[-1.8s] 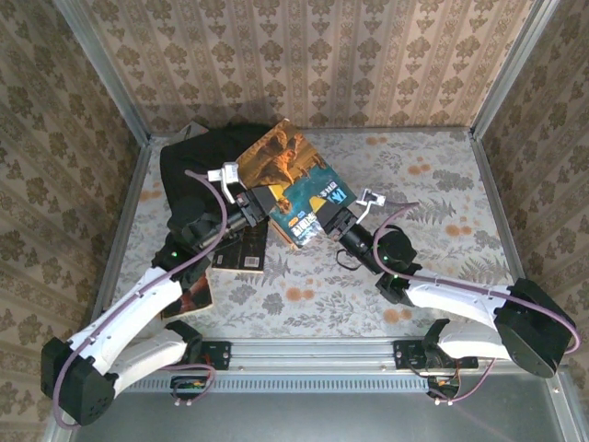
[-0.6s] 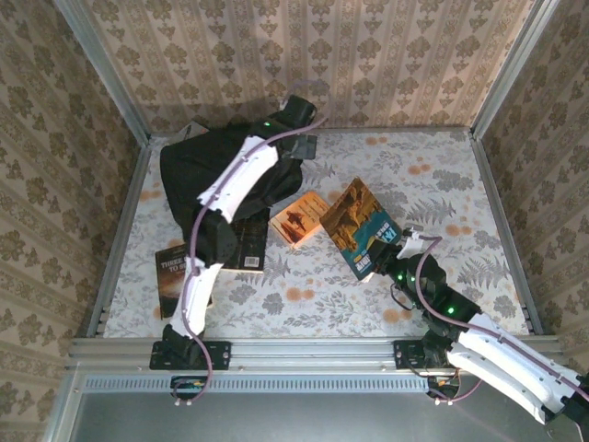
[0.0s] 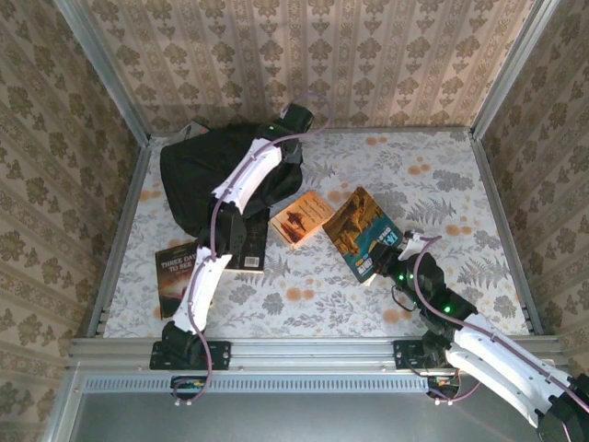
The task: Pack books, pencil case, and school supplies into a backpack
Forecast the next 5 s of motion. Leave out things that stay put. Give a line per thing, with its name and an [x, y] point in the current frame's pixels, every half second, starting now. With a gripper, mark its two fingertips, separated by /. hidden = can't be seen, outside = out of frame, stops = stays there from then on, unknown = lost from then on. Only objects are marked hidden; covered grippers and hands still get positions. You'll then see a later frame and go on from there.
teal and gold picture book: [363, 235] [363, 235] [366, 213] [377, 211] [342, 227] [314, 240] [293, 211] [252, 190] [254, 192] [256, 194] [244, 184]
black backpack: [229, 178] [231, 176] [257, 168] [262, 189] [257, 208] [259, 214] [262, 212] [263, 212] [261, 211] [259, 211] [248, 201]
left gripper: [294, 160]/[291, 161] [268, 143]/[264, 144] [247, 136]/[243, 138] [263, 156]/[262, 159] [275, 176]/[274, 180] [276, 189]/[276, 194] [281, 191]/[281, 195] [285, 187]/[285, 192] [274, 183]/[274, 187] [264, 179]/[264, 183] [245, 164]/[245, 169]
right gripper: [372, 244]/[372, 250] [372, 244]/[372, 250] [377, 233]/[377, 239] [389, 231]/[389, 236] [358, 234]/[358, 240] [328, 238]/[329, 243] [307, 210]/[307, 215] [274, 195]/[274, 203] [289, 189]/[288, 197] [304, 182]/[303, 192] [304, 183]/[305, 194]

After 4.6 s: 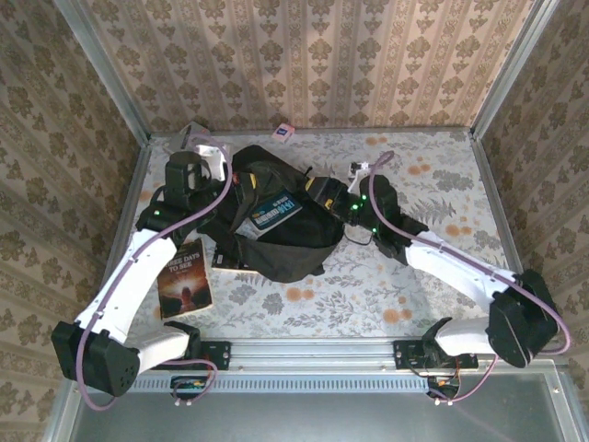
teal and gold picture book: [257, 194] [241, 181] [226, 168] [216, 163] [214, 165] [216, 164] hidden hidden hidden hidden hidden
orange paperback book: hidden hidden hidden [310, 224] [317, 237] [327, 260] [329, 269] [317, 288] [314, 293] [311, 293] [312, 287]
black backpack: [259, 211] [246, 198] [233, 185] [226, 181] [225, 185] stops
left gripper: [261, 178]/[261, 182] [241, 161]/[241, 165] [221, 144]/[221, 148] [209, 137]/[209, 141] [213, 144]/[214, 148] [242, 166]/[243, 172] [275, 217]/[276, 227] [285, 256]/[282, 269] [294, 270]/[282, 285] [303, 272]/[286, 288] [304, 265]/[294, 277]
right gripper: [307, 180]/[306, 191] [303, 184]/[304, 195] [298, 187]/[303, 200] [296, 196]/[305, 208] [301, 213]/[314, 222] [327, 239]/[338, 244] [347, 250]/[357, 258] [339, 271]/[343, 281] [325, 277]/[334, 288] [315, 276]/[329, 287] [318, 271]/[327, 282]

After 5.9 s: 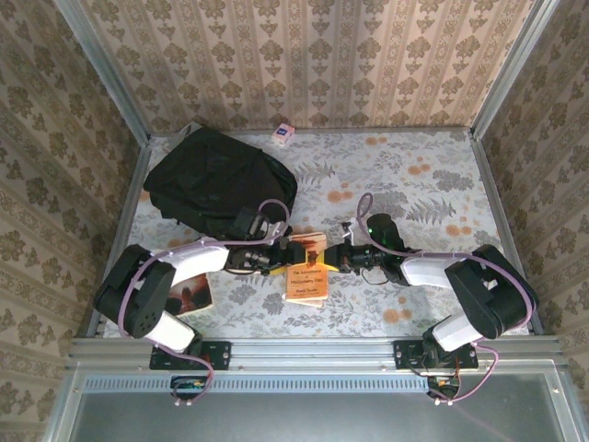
orange paperback book: [306, 268] [303, 251] [300, 233] [288, 207] [275, 192] [284, 194] [342, 198] [375, 208] [372, 216] [351, 212] [322, 210]
black backpack: [222, 187] [222, 187] [222, 187] [222, 187] [222, 187] [222, 187] [222, 187] [222, 187] [223, 187] [235, 197] [252, 214]
left gripper: [310, 255]/[301, 263] [304, 238]/[297, 245] [297, 221]/[293, 227] [281, 195]/[280, 200] [267, 183]/[267, 189] [270, 183]/[270, 190] [294, 183]/[292, 197] [297, 217]/[286, 228] [288, 214]/[281, 220] [271, 193]/[268, 197] [256, 181]/[254, 186]
right gripper: [316, 257]/[318, 263] [320, 244]/[326, 253] [325, 232]/[335, 243] [315, 221]/[325, 239] [295, 210]/[300, 225] [300, 202]/[304, 209] [352, 208]/[354, 213] [383, 217]/[384, 223] [380, 222]/[381, 227] [363, 216]/[364, 222] [339, 212]/[340, 217]

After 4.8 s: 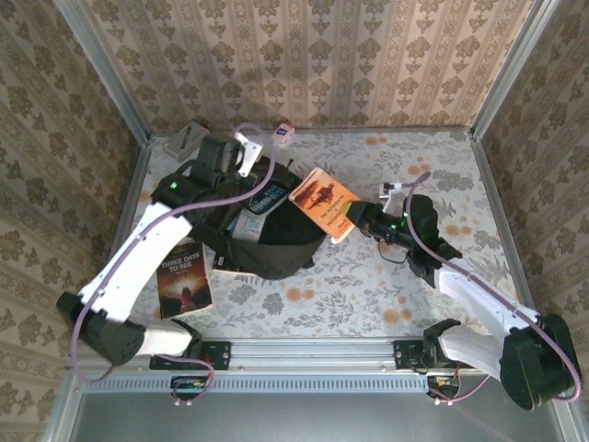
teal and gold picture book: [249, 184] [249, 190] [254, 189] [255, 189] [265, 184] [301, 163] [349, 184] [363, 193] [364, 199] hidden hidden
orange paperback book: [326, 204] [317, 218] [310, 229] [282, 205] hidden hidden hidden [364, 193] [366, 198] hidden hidden
black backpack: [251, 211] [254, 218] [256, 215] [260, 212] [268, 207] [294, 180] [346, 203] [364, 216] [366, 222] stops
left gripper: [257, 180]/[255, 184] [254, 183]/[253, 188] [263, 175]/[262, 179] [271, 174]/[270, 179] [282, 171]/[281, 176] [316, 169]/[314, 174] [357, 175]/[355, 179] [366, 170]/[364, 174] [366, 171]/[364, 175] [361, 189]/[358, 193] [360, 217]/[355, 227]
right gripper: [342, 206]/[343, 212] [333, 220]/[334, 226] [326, 229]/[327, 234] [294, 202]/[296, 208] [265, 204]/[266, 211] [285, 180]/[286, 187] [349, 193]/[349, 201] [369, 200]/[370, 212] [377, 211]/[377, 225] [372, 216]/[377, 233] [379, 217]/[384, 235]

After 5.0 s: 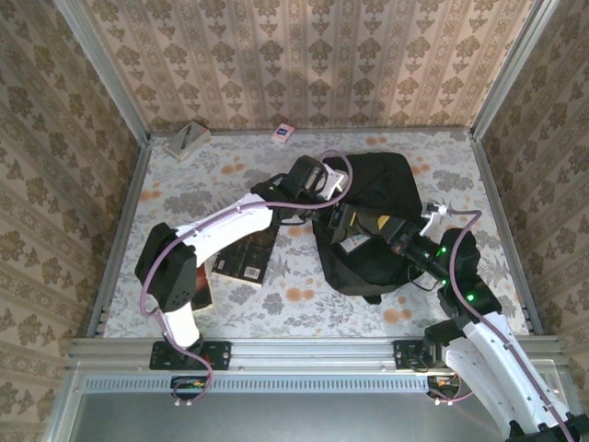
black book with barcode: [247, 249] [247, 249] [247, 249] [247, 249] [257, 249] [266, 250] [269, 250] [271, 247] [260, 220] [249, 204] [261, 196]
black backpack: [369, 224] [369, 224] [369, 224] [369, 224] [369, 224] [369, 224] [369, 224] [370, 224] [382, 223] [389, 223] [389, 223]
left gripper: [360, 217]/[355, 227] [308, 210]/[303, 224] [244, 207]/[238, 221] [242, 223]/[224, 242] [254, 229]/[234, 249] [258, 237]/[242, 254] [261, 240]/[249, 252] [263, 239]/[256, 245] [251, 218]/[245, 227] [242, 204]/[238, 215] [245, 203]/[235, 227]
right gripper: [379, 217]/[384, 235] [347, 210]/[350, 227] [293, 219]/[296, 234] [277, 229]/[281, 245] [278, 226]/[287, 243] [282, 224]/[293, 241] [284, 224]/[295, 242] [285, 224]/[295, 242] [283, 216]/[297, 234] [271, 210]/[285, 228] [280, 203]/[286, 212]

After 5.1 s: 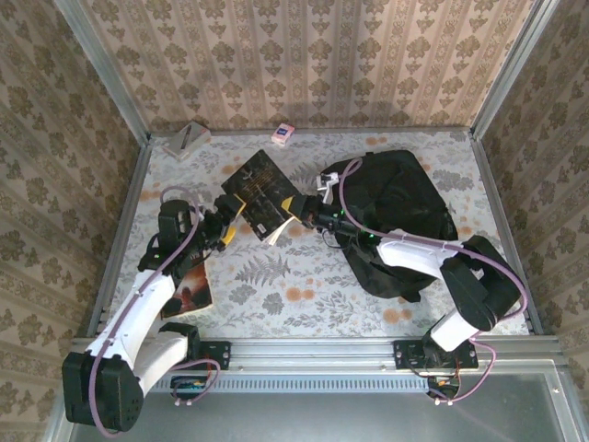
black book with barcode: [263, 195] [267, 187] [268, 188] [268, 189] [267, 190] [267, 190] [269, 190] [273, 197] [304, 195] [408, 194] [439, 214]
left gripper: [246, 203]/[235, 229] [248, 196]/[237, 221] [247, 193]/[240, 209] [249, 190]/[243, 203] [255, 187]/[246, 209] [255, 184]/[247, 203] [251, 186]/[248, 194] [253, 197]/[251, 204] [263, 183]/[270, 194] [352, 183]/[347, 195] [381, 224]/[366, 232]
right gripper: [282, 203]/[286, 210] [285, 194]/[291, 203] [287, 195]/[292, 204] [288, 196]/[294, 205] [288, 196]/[294, 205] [288, 198]/[294, 208] [292, 199]/[297, 209] [284, 201]/[296, 223] [313, 204]/[317, 213] [398, 213]/[400, 220] [423, 230]/[425, 237]

